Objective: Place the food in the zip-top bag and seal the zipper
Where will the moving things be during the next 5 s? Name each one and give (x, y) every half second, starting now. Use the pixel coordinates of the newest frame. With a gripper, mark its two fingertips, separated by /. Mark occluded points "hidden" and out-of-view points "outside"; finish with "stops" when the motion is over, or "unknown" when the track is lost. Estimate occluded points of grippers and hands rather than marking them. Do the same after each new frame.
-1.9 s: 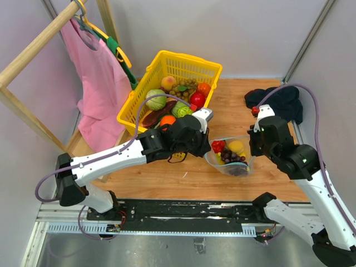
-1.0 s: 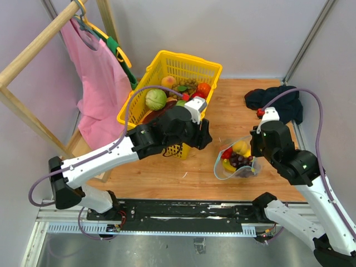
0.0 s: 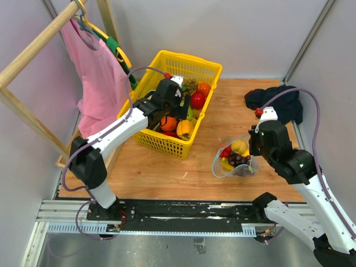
bumpy green custard apple: (185, 113) (185, 113) (183, 112) (186, 116) (199, 127) (212, 138) (227, 151) (231, 151) (231, 151) (230, 152) (228, 152)
robot's left gripper: (169, 108)/(186, 112) (176, 113)/(192, 117) (177, 114)/(191, 117) (171, 104)/(186, 107) (174, 105)/(190, 111) (207, 133)/(219, 148) (224, 146)/(234, 162) (220, 142)/(234, 155) (222, 143)/(236, 154) (221, 147)/(237, 160) (218, 146)/(236, 158)
robot's right gripper: (250, 141)/(251, 141) (248, 140)/(248, 140) (247, 140)/(247, 140) (246, 140)/(246, 140) (245, 141)/(246, 141) (244, 141)/(245, 141) (244, 141)/(244, 141) (243, 142)/(243, 142) stops

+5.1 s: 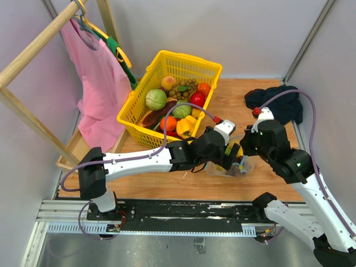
clear zip-top bag: (231, 156) (230, 156) (228, 156) (225, 157) (223, 157) (223, 157) (223, 157) (227, 156) (232, 155) (225, 151) (224, 149)
bumpy green custard apple: (228, 152) hidden hidden hidden (213, 163) (218, 164) (222, 165) (223, 162) (225, 158) (221, 156) (222, 153)
red bell pepper: hidden hidden hidden hidden (214, 150) hidden hidden hidden (219, 146) (214, 140) (214, 137)
round yellow fruit: (236, 148) (233, 149) (230, 149) (228, 148) (225, 147) (220, 148) (215, 150) (223, 149) (232, 147) (224, 142) (223, 138)
dark purple grapes: (235, 166) (231, 166) (229, 165) (228, 164) (228, 164) (227, 169) (226, 173) (231, 171) (237, 170) (228, 167) (226, 165)
yellow banana: (230, 158) (235, 160) (235, 160) (230, 157) (225, 156) (215, 162) (206, 165) (220, 161) (236, 157) (215, 153) (207, 151)
robot's left gripper: (218, 146)/(235, 158) (210, 146)/(227, 154) (205, 142)/(224, 151) (206, 143)/(226, 153) (199, 148)/(216, 156) (203, 159)/(203, 159) (213, 148)/(213, 148) (211, 144)/(211, 144) (215, 147)/(215, 147) (217, 141)/(217, 141) (214, 134)/(214, 134)
robot's right gripper: (241, 142)/(241, 142) (238, 142)/(238, 142) (228, 142)/(228, 142) (228, 143)/(228, 143) (230, 142)/(230, 142) (232, 143)/(233, 143) (242, 143)/(242, 143) (249, 141)/(249, 141) (254, 140)/(255, 140) (250, 145)/(254, 144) (251, 149)/(252, 149)

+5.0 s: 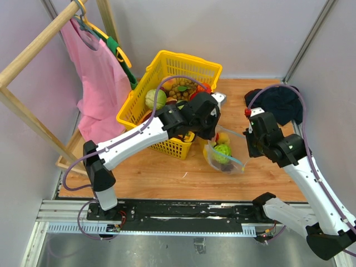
clear zip-top bag: (224, 149) (226, 149) (224, 152) (235, 149) (236, 154) stops
bumpy green custard apple: (221, 154) (224, 152) (226, 157) (227, 144) (227, 156) (230, 164) stops
red bell pepper: (214, 137) (215, 135) (210, 138) (232, 138) (228, 144) (227, 148) stops
round yellow fruit: (222, 139) (223, 138) (219, 143) (244, 142) (242, 146) stops
dark purple grapes: (225, 165) (228, 163) (228, 165) (241, 160) (242, 164) (245, 160) stops
yellow banana: (207, 151) (209, 150) (208, 156) (246, 152) (245, 155) (245, 152) stops
robot's left gripper: (214, 134)/(214, 134) (220, 135)/(220, 135) (224, 138)/(224, 138) (213, 137)/(214, 137) (211, 133)/(213, 134) (191, 118)/(203, 122) (161, 110)/(180, 112) (160, 119)/(178, 121) (161, 120)/(178, 121) stops
robot's right gripper: (251, 149)/(252, 149) (251, 148)/(251, 148) (248, 147)/(249, 147) (257, 142)/(258, 142) (257, 143)/(258, 143) (257, 143)/(257, 143) (256, 143)/(256, 143) (255, 142)/(255, 142) stops

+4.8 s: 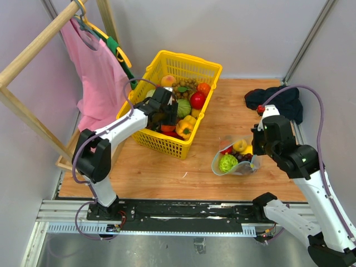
bumpy green custard apple: (228, 164) (228, 164) (228, 163) (226, 163) hidden hidden (217, 160) hidden hidden (223, 157) (221, 159)
orange: (168, 123) (164, 120) (168, 115) (194, 124) (218, 146) (231, 153) (234, 149) (235, 149) stops
dark purple grapes: (243, 160) (243, 160) (243, 160) (242, 161) (241, 162) (239, 164) (239, 167) stops
yellow banana: (244, 152) (244, 152) (243, 152) (242, 152) (242, 152) (242, 153) (245, 158) (247, 161) stops
robot's left gripper: (163, 122)/(176, 123) (160, 118)/(173, 119) (162, 107)/(176, 110) (191, 118)/(203, 127) (223, 141)/(233, 155) (231, 145)/(239, 159) (231, 141)/(240, 155) (233, 143)/(242, 155) (233, 142)/(244, 158) (227, 140)/(239, 157) (218, 143)/(230, 160)
robot's right gripper: (253, 142)/(253, 142) (253, 142)/(253, 142) (252, 142)/(252, 142) (250, 142)/(251, 142) (249, 142)/(249, 142) (247, 142)/(248, 142) (245, 144)/(246, 143) stops

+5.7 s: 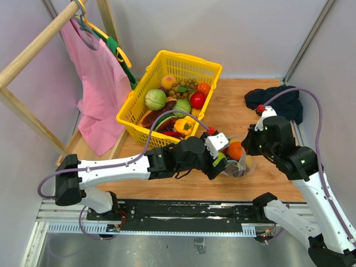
clear zip-top bag: (234, 156) (234, 157) (233, 157) (233, 157) (233, 155) (233, 153) (233, 153) (227, 161) (220, 165) stops
bumpy green custard apple: (219, 160) (220, 162) hidden hidden hidden hidden hidden (211, 172) (211, 175) stops
orange: (236, 151) (236, 151) (235, 153) (235, 154) (236, 153) (238, 151) (238, 151) (229, 156) (222, 160) stops
red bell pepper: (224, 149) hidden hidden hidden hidden hidden hidden hidden hidden (203, 170) (203, 170)
round yellow fruit: (235, 145) (235, 144) (234, 144) (234, 144) (233, 144) (233, 146) (232, 147) hidden hidden (204, 161) (205, 161)
yellow banana: (245, 162) (244, 162) hidden hidden hidden (228, 172) (228, 175) (228, 183) stops
robot's left gripper: (215, 151)/(226, 167) (218, 156)/(226, 172) (223, 165)/(225, 170) (226, 167)/(226, 167) (226, 160)/(226, 160) (228, 156)/(228, 156) (230, 156)/(230, 156) (227, 161)/(227, 161) (223, 156)/(225, 162) (230, 144)/(236, 161) (236, 152)/(238, 165)
robot's right gripper: (242, 143)/(243, 143) (241, 144)/(241, 144) (238, 144)/(238, 144) (238, 145)/(244, 144) (242, 157)/(253, 150) (238, 165)/(247, 156) (240, 159)/(242, 157) (240, 155)/(241, 154) (234, 157)/(235, 157) stops

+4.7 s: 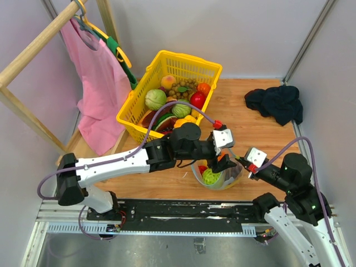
orange: (222, 160) (221, 161) (221, 161) (219, 162) (217, 161) stops
robot's left gripper: (233, 147)/(237, 164) (239, 154)/(239, 164) (240, 158)/(240, 163) (238, 159)/(238, 159) (232, 156)/(232, 157) (233, 159)/(233, 160) (233, 155)/(234, 161) (233, 155)/(233, 160) (233, 157)/(233, 160) (233, 159)/(233, 160) (231, 157)/(231, 158)

